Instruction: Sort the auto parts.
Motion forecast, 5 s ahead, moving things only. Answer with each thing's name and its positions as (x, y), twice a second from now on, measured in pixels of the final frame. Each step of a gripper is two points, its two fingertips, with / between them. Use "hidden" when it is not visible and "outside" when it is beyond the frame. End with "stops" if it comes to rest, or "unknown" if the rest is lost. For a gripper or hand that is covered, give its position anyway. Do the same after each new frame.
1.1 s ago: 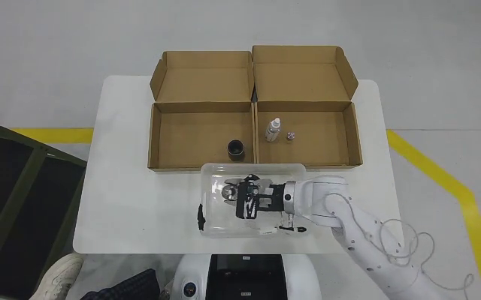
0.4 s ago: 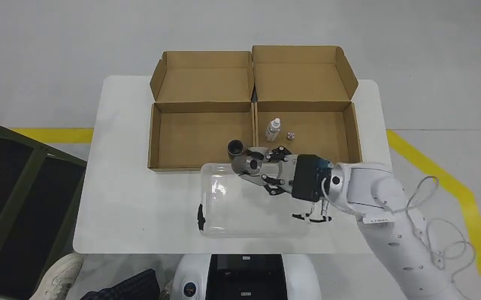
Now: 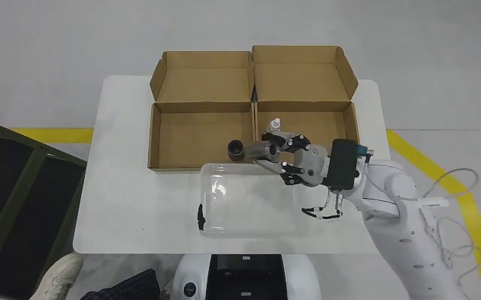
silver metal socket: (262, 152) (267, 151) (247, 150) (235, 138) (227, 131) hidden hidden hidden hidden hidden (232, 137)
robot's right gripper: (256, 159)/(261, 139) (259, 158)/(264, 139) (238, 157)/(243, 141) (225, 142)/(231, 128) (219, 132)/(225, 121) (222, 130)/(228, 120) (223, 131)/(229, 121) (223, 132)/(229, 121) (220, 133)/(231, 117) (215, 134)/(225, 115) (218, 147)/(231, 120)

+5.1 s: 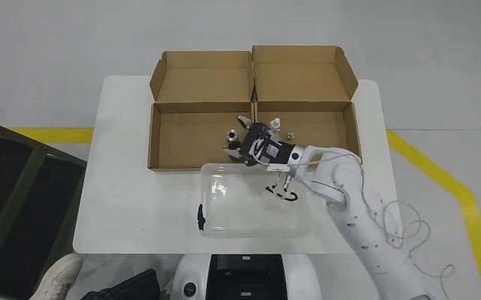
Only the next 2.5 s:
robot's right gripper: (223, 152)/(239, 119) (264, 163)/(298, 117) (313, 164)/(354, 130) (332, 175)/(376, 145) (336, 177)/(381, 148) (336, 177)/(381, 148)

